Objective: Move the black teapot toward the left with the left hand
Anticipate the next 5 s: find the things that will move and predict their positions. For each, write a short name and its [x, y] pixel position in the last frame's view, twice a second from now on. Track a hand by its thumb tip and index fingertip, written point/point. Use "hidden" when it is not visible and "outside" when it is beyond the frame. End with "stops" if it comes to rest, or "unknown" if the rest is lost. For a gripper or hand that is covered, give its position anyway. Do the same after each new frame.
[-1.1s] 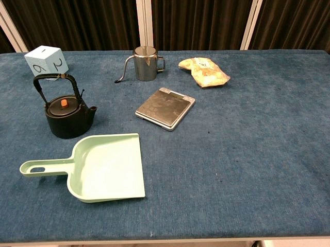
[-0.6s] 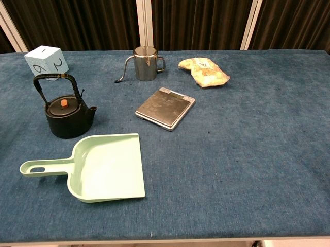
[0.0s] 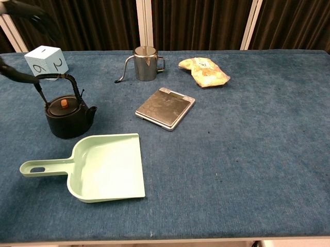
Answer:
black teapot: [66, 109] [66, 109] [66, 109] [66, 109] [68, 110] [69, 110] [62, 100] [48, 85] [39, 81] [31, 82] [23, 81]
left robot hand: [38, 81]/[59, 40] [74, 98]/[85, 66] [78, 104]/[75, 84] [76, 107]/[65, 91] [86, 113]/[70, 95] [95, 105]/[71, 96] [89, 64]/[57, 79] [70, 49]/[40, 63] [57, 60]/[36, 56] [50, 63]/[32, 58] [44, 64]/[26, 59]

